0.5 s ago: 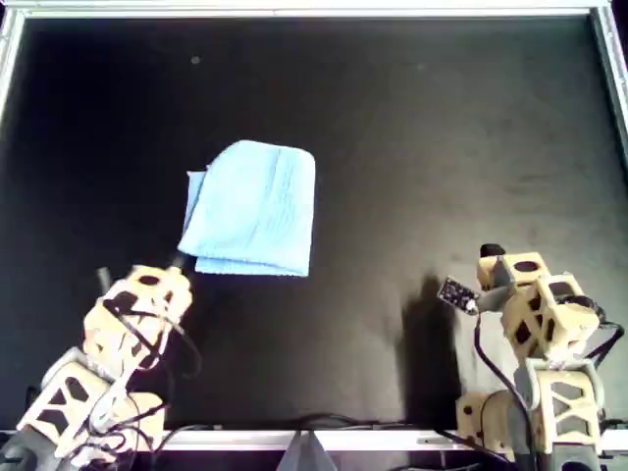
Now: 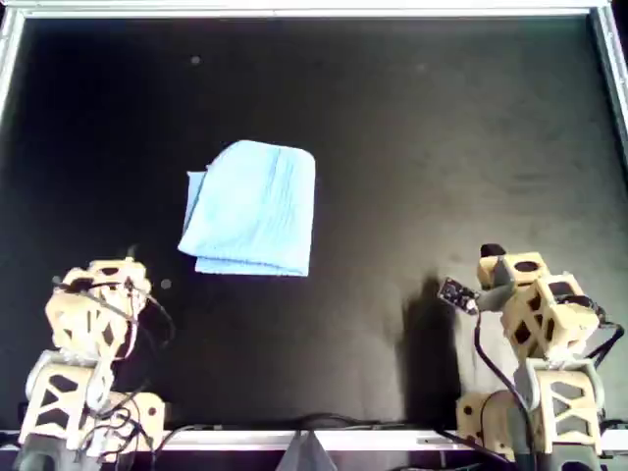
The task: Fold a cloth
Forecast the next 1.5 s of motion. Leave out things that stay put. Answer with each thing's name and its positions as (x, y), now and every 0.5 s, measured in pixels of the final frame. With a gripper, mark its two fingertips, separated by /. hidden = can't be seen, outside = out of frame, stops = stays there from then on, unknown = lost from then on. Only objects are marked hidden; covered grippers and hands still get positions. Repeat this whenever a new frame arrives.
left gripper: (133, 246)/(122, 261) (133, 266)/(125, 272) stops

